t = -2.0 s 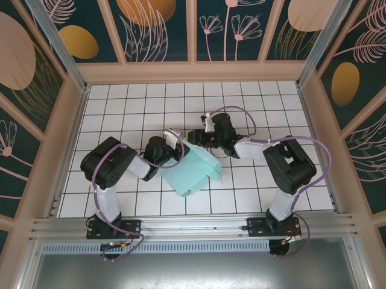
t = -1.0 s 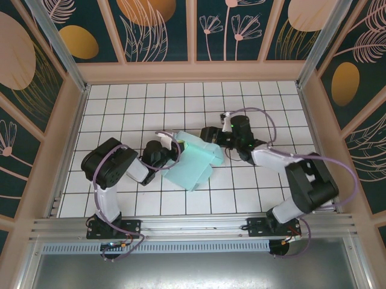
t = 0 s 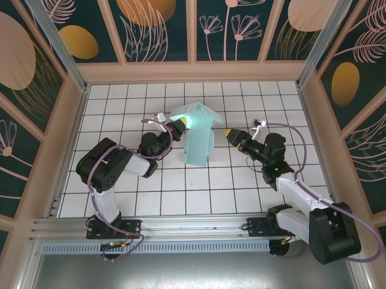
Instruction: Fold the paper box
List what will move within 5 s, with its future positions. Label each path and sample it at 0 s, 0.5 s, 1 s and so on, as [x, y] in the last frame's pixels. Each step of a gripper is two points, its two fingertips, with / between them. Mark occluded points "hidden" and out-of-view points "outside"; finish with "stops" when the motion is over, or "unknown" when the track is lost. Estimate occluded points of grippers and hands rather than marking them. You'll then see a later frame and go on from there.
mint green paper box: [197, 131] [197, 132] [198, 133] [195, 136] [195, 136] [193, 134] [185, 131] [182, 130] [182, 130] [182, 130] [186, 132]
robot's left gripper: [184, 118]/[184, 118] [185, 119]/[185, 119] [185, 119]/[186, 119] [182, 121]/[183, 121] [180, 123]/[180, 123] [177, 122]/[177, 122] [165, 122]/[166, 122] [159, 120]/[160, 120] [159, 121]/[159, 121] [159, 121]/[159, 121] [165, 123]/[166, 123]
robot's right gripper: [226, 131]/[231, 134] [213, 127]/[215, 129] [212, 125]/[212, 126] [210, 128]/[211, 129] [210, 130]/[211, 131] [210, 129]/[217, 132] [216, 106]/[226, 109] [183, 101]/[193, 102] [184, 110]/[187, 110] [183, 109]/[186, 109] [214, 99]/[224, 100]

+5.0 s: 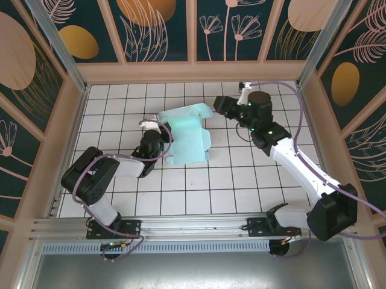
mint green paper box: [186, 132] [192, 132] [196, 133] stops
robot's left gripper: [166, 123]/[166, 123] [180, 119]/[180, 119] [182, 118]/[182, 118] [182, 119]/[183, 118] [181, 119]/[182, 119] stops
robot's right gripper: [215, 99]/[225, 100] [207, 117]/[212, 114] [202, 122]/[208, 116] [216, 112]/[224, 109] [204, 122]/[210, 119] [202, 118]/[207, 115] [206, 114]/[209, 113] [207, 111]/[208, 111] [207, 111]/[210, 109] [207, 111]/[214, 108] [209, 109]/[214, 107]

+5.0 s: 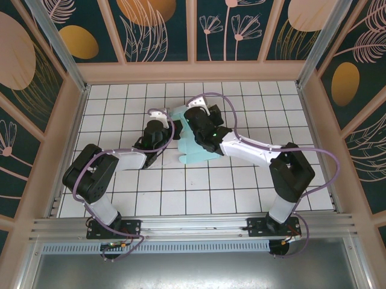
mint green paper box: [197, 132] [197, 132] [197, 129] [191, 140] [178, 161] [181, 160] [184, 159] [185, 158] [193, 152] [199, 147] [197, 146]
robot's left gripper: [180, 121]/[180, 121] [180, 121]/[180, 121] [180, 118]/[180, 118] [178, 117]/[178, 117] [171, 142]/[171, 142] [171, 146]/[177, 151] [163, 122]/[182, 130] [125, 126]/[147, 123] [122, 126]/[144, 122] [131, 129]/[151, 126] [132, 128]/[153, 126]
robot's right gripper: [209, 109]/[214, 107] [204, 113]/[215, 108] [198, 116]/[217, 107] [216, 109]/[234, 106] [213, 117]/[230, 113] [214, 120]/[230, 115] [205, 127]/[220, 122] [182, 143]/[196, 137] [208, 141]/[224, 140] [226, 147]/[241, 149] [211, 166]/[222, 165]

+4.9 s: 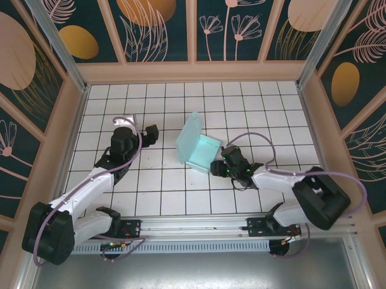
mint green paper box: [198, 147] [189, 139] [189, 139] [188, 139] [187, 140] [187, 140] [186, 141] [184, 143] stops
robot's left gripper: [132, 128]/[153, 126] [131, 129]/[152, 127] [130, 133]/[151, 133] [130, 136]/[151, 136] [132, 135]/[153, 135] [136, 132]/[156, 134] [136, 132]/[157, 134] [136, 132]/[157, 135] [143, 124]/[163, 129] [148, 130]/[163, 134] [153, 143]/[159, 145]
robot's right gripper: [214, 166]/[224, 165] [206, 149]/[219, 145] [209, 139]/[214, 137] [209, 142]/[213, 140] [207, 142]/[215, 139] [207, 150]/[211, 148] [208, 151]/[208, 151] [207, 151]/[208, 150] [196, 148]/[211, 141] [202, 145]/[215, 139] [205, 144]/[219, 139]

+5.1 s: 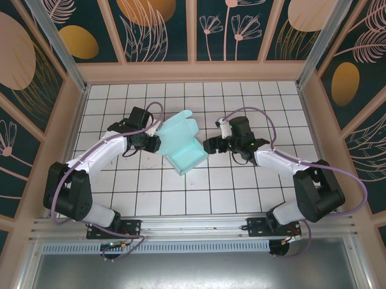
mint green paper box: [182, 143] [188, 146] [195, 151] [195, 150] [196, 150] [197, 147] [197, 141] [199, 139] [201, 136] [203, 137] [206, 142]
robot's left gripper: [155, 144]/[157, 145] [160, 145]/[160, 145] [172, 145]/[172, 145] [173, 144]/[173, 144] [173, 144]/[173, 144] [173, 144]/[174, 145] [175, 138]/[175, 138] [181, 121]/[181, 121] [185, 123]/[185, 123] [187, 131]/[187, 131] [190, 138]/[190, 138]
robot's right gripper: [205, 144]/[219, 139] [207, 139]/[222, 133] [207, 132]/[218, 120] [213, 140]/[219, 132] [217, 139]/[217, 139] [217, 139]/[218, 138] [217, 132]/[217, 132] [218, 124]/[219, 124] [220, 122]/[220, 122] [220, 135]/[221, 135] [222, 143]/[222, 143]

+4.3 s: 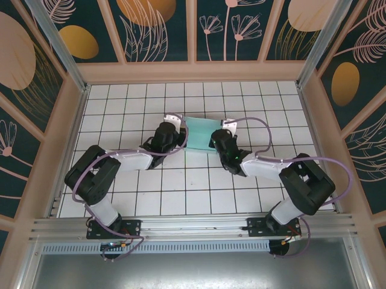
mint green paper box: [202, 135] [205, 140] [207, 146] [209, 150] [210, 150] [213, 151] [212, 151] [211, 152] [211, 152] [210, 154] [209, 155]
robot's left gripper: [186, 128]/[186, 128] [189, 137]/[189, 137] [191, 139]/[191, 139] [192, 140]/[192, 140] [194, 140]/[194, 140] [197, 140]/[197, 140] [194, 142]/[200, 144] [185, 142]/[202, 152] [182, 118]/[200, 121] [187, 139]/[200, 140] [189, 148]/[197, 149]
robot's right gripper: [220, 131]/[220, 131] [222, 141]/[222, 141] [217, 146]/[224, 146] [231, 131]/[245, 133] [231, 134]/[240, 142] [225, 135]/[232, 144] [225, 140]/[234, 148] [225, 142]/[234, 150] [224, 143]/[235, 150] [224, 144]/[235, 151] [222, 146]/[230, 150]

